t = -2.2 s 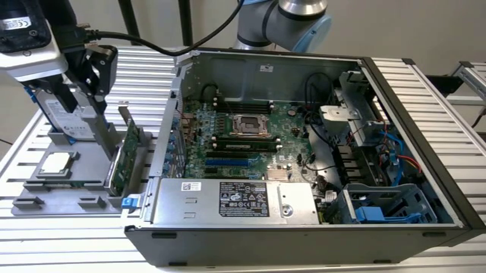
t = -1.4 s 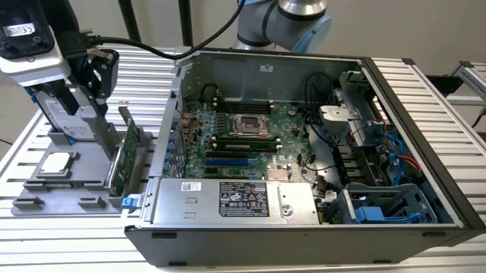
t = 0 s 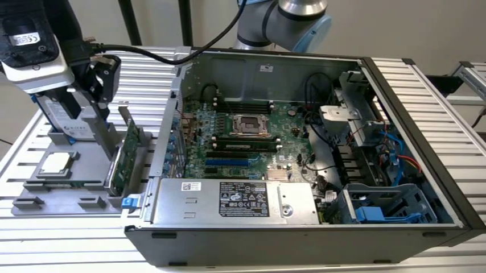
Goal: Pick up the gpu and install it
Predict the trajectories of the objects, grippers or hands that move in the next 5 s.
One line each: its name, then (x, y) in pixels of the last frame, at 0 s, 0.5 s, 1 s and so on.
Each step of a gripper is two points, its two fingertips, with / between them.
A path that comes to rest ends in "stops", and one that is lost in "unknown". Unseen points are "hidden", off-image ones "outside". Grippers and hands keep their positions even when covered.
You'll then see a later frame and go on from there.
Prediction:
gripper: (120, 113)/(60, 110) (120, 115)/(61, 111) (121, 116)/(62, 113) (121, 118)/(63, 115) (122, 119)/(64, 116) (122, 120)/(64, 117) (123, 122)/(65, 118) (123, 123)/(66, 120) (124, 124)/(67, 121) stops

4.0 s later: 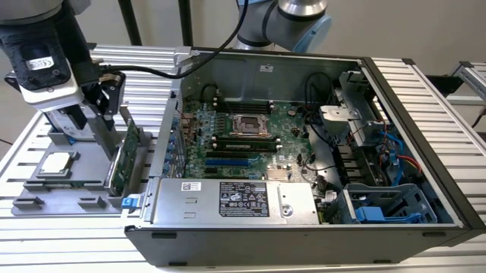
gripper: (124, 124)/(67, 121) (125, 125)/(68, 122) (125, 126)/(68, 123) (125, 128)/(69, 125) (126, 129)/(70, 126) (126, 130)/(71, 127) (126, 130)/(71, 127) stops

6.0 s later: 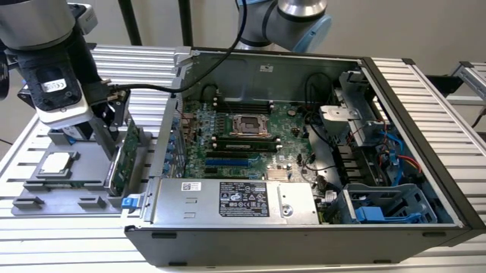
gripper: (128, 135)/(74, 132) (129, 135)/(74, 133) (129, 136)/(75, 133) (129, 137)/(76, 134) (130, 138)/(76, 135) (130, 139)/(77, 136) (130, 140)/(77, 137) (131, 141)/(78, 139) stops

